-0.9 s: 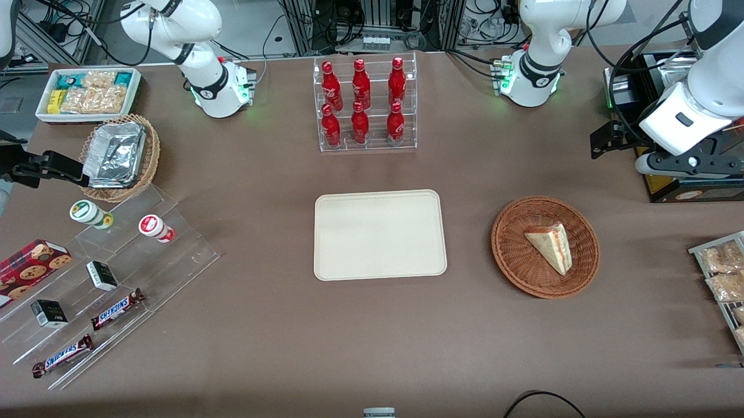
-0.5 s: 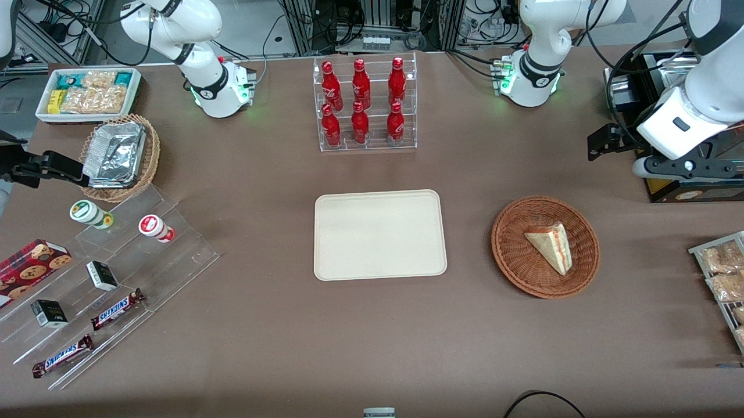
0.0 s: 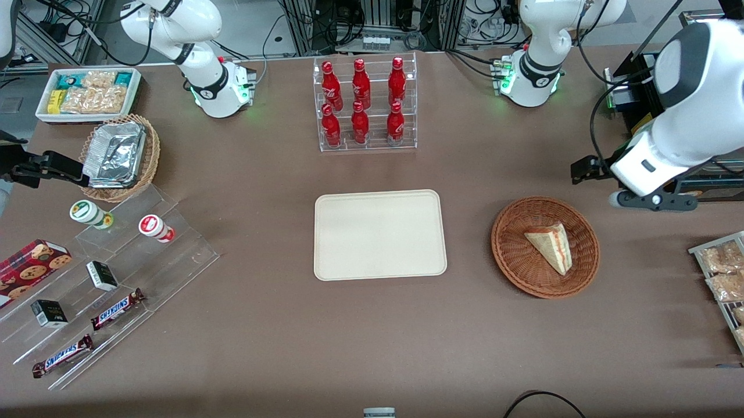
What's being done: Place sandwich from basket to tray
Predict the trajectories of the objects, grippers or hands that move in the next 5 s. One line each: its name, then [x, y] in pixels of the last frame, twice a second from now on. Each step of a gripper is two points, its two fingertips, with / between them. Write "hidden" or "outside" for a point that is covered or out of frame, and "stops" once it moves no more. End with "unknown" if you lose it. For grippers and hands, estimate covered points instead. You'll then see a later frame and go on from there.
gripper: [575, 181]/[617, 183] [558, 200]/[595, 201] [556, 210]/[591, 208] [560, 223]/[588, 207] [557, 230]/[578, 208] [552, 236]/[572, 214] [552, 244]/[572, 223] [550, 246]/[570, 224] [545, 245]/[564, 224] [544, 242]/[556, 229] [543, 238]/[549, 232]

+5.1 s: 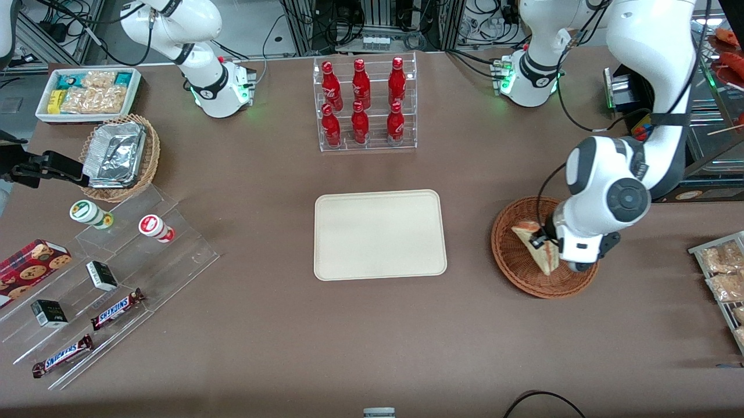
triangular sandwich: [539, 246] [475, 245] [429, 240] [384, 235] stops
gripper: [535, 237]/[540, 233] [473, 234]/[479, 231] [411, 230]/[417, 228] [376, 219]/[382, 217] [376, 220]/[381, 218] [367, 226]/[385, 219] [360, 225]/[391, 213] [382, 224]/[416, 211] [453, 241]/[490, 229] [521, 233]/[561, 224] [569, 196]/[612, 193]

